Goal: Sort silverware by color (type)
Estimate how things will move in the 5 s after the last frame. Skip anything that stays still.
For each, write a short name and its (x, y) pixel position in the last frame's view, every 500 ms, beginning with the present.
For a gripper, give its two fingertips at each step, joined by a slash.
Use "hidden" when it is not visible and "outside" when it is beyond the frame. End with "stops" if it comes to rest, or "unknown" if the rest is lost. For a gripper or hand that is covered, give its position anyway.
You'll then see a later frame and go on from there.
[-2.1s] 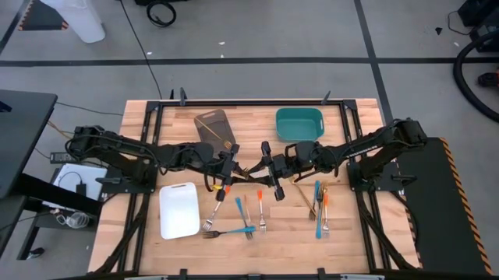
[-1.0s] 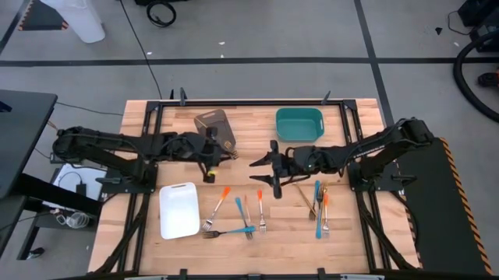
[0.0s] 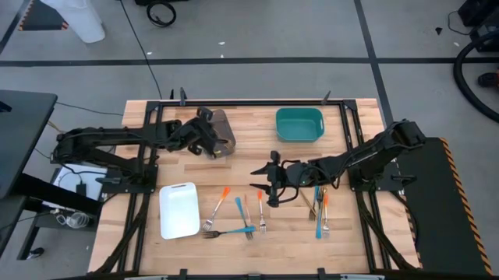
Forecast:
robot's left gripper: (214, 125)/(213, 126) (210, 123)/(210, 124) (209, 126)/(208, 127) (211, 128)/(210, 129) (214, 126)/(209, 130) (217, 128)/(214, 133) (226, 151)/(225, 157) (228, 181)/(226, 188) (226, 193)/(224, 200) stops
robot's right gripper: (250, 184)/(251, 174) (249, 189)/(250, 179) (249, 189)/(250, 179) (249, 189)/(250, 179) (251, 189)/(252, 179) (255, 189)/(256, 179) (255, 189)/(256, 179) (255, 189)/(256, 179) (261, 184)/(263, 175) (265, 182)/(267, 174) (270, 178)/(273, 171)

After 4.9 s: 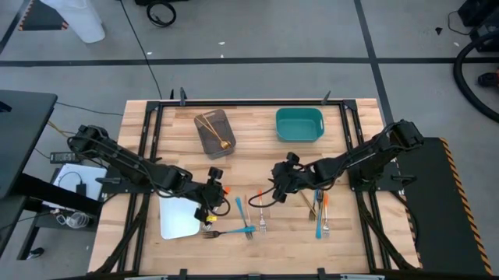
gold fork: (303, 195) (303, 195) (303, 195) (303, 195) (303, 195) (303, 195) (303, 195) (300, 195) (288, 187) (268, 176) (255, 169)
blue-handled fork: (320, 213) (320, 213) (320, 213) (320, 213) (320, 213) (320, 213) (320, 213) (337, 213) (345, 212) stops
orange-handled fork: (326, 215) (326, 215) (326, 215) (326, 215) (326, 215) (326, 215) (326, 215) (347, 212) (355, 212) stops
robot's left gripper: (227, 194)/(225, 201) (227, 195)/(225, 201) (230, 190)/(229, 197) (232, 185)/(231, 192) (232, 185)/(232, 192) (232, 185)/(232, 192) (233, 184)/(232, 192) (232, 184)/(232, 192) (232, 189)/(231, 196) (239, 182)/(238, 191) (246, 172)/(245, 183)
robot's right gripper: (269, 179)/(272, 171) (278, 179)/(282, 172) (289, 180)/(294, 174) (297, 186)/(301, 180) (296, 188)/(301, 183) (298, 187)/(303, 182) (297, 187)/(300, 183) (294, 187)/(295, 187) (280, 183)/(280, 183) (261, 172)/(261, 171) (249, 165)/(249, 164)

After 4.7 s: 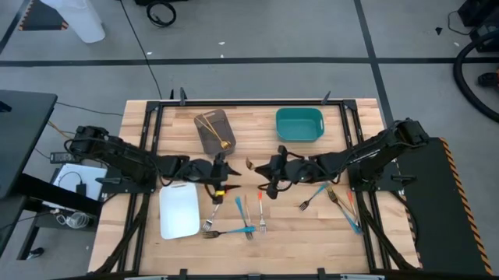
gold fork: (260, 173) (251, 166) (249, 164) (249, 163) (248, 163) (247, 163) (246, 163) (243, 161) (240, 159) (237, 156) (233, 153)
robot's left gripper: (241, 176)/(241, 187) (248, 169)/(247, 180) (250, 157)/(250, 169) (255, 159)/(255, 171) (256, 162)/(256, 166) (256, 163)/(256, 165) (255, 164)/(255, 165) (253, 167)/(253, 168) (250, 159)/(250, 161) (245, 158)/(245, 159) (243, 154)/(243, 156)
robot's right gripper: (255, 169)/(255, 169) (247, 164)/(248, 163) (246, 163)/(246, 162) (246, 162)/(246, 161) (246, 162)/(246, 161) (246, 163)/(246, 162) (247, 166)/(249, 159) (248, 166)/(251, 157) (255, 165)/(258, 154) stops

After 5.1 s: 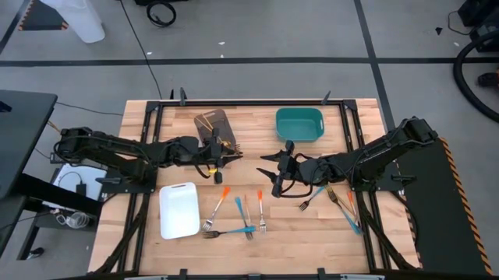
gold fork: (232, 152) (230, 151) (222, 144) (216, 137) (212, 131) (209, 128) (210, 125) (214, 129) stops
robot's left gripper: (243, 154)/(243, 156) (240, 154)/(241, 156) (230, 144)/(230, 145) (223, 135)/(222, 136) (211, 123)/(211, 124) (206, 123)/(205, 123) (209, 123)/(208, 124) (209, 127)/(208, 128) (215, 129)/(213, 131) (215, 122)/(211, 127) (224, 130)/(221, 134)
robot's right gripper: (257, 168)/(260, 157) (257, 168)/(261, 158) (260, 178)/(263, 168) (261, 180)/(263, 170) (260, 180)/(263, 170) (260, 180)/(263, 170) (260, 181)/(263, 171) (261, 182)/(264, 172) stops

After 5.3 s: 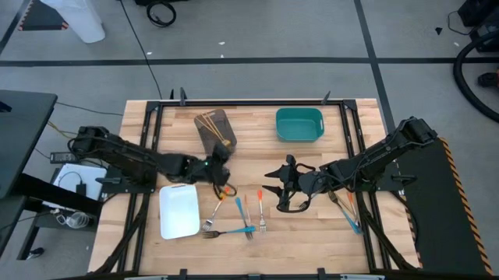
orange-handled fork: (217, 208) (217, 208) (217, 208) (217, 208) (217, 208) (217, 208) (217, 208) (216, 208) (214, 207) (224, 205) (217, 198)
robot's left gripper: (232, 154)/(230, 158) (232, 184)/(231, 191) (224, 193)/(225, 199) (223, 198)/(225, 205) (219, 200)/(222, 206) (217, 204)/(221, 210) (215, 208)/(218, 214) (212, 207)/(215, 213) (215, 208)/(215, 209) (223, 207)/(224, 208) (211, 202)/(212, 203)
robot's right gripper: (263, 186)/(265, 176) (263, 184)/(265, 175) (262, 184)/(264, 174) (262, 188)/(263, 177) (265, 195)/(266, 184) (265, 196)/(266, 186) (265, 198)/(266, 187) (265, 200)/(266, 189) (265, 200)/(266, 189) (266, 201)/(266, 190) (266, 197)/(267, 185)

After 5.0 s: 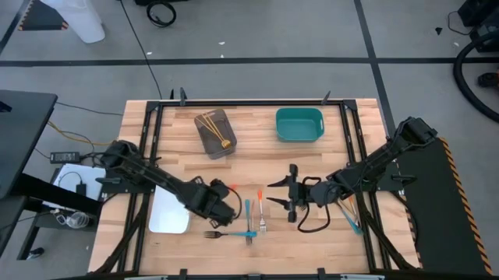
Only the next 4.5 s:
orange-handled fork: (217, 198) (201, 202) (192, 204) (185, 203) (178, 202) (176, 200) (175, 202) stops
robot's left gripper: (211, 202)/(212, 203) (194, 206)/(195, 207) (187, 204)/(188, 205) (181, 200)/(182, 200) (176, 201)/(176, 202) (173, 201)/(174, 202) (172, 206)/(172, 206) stops

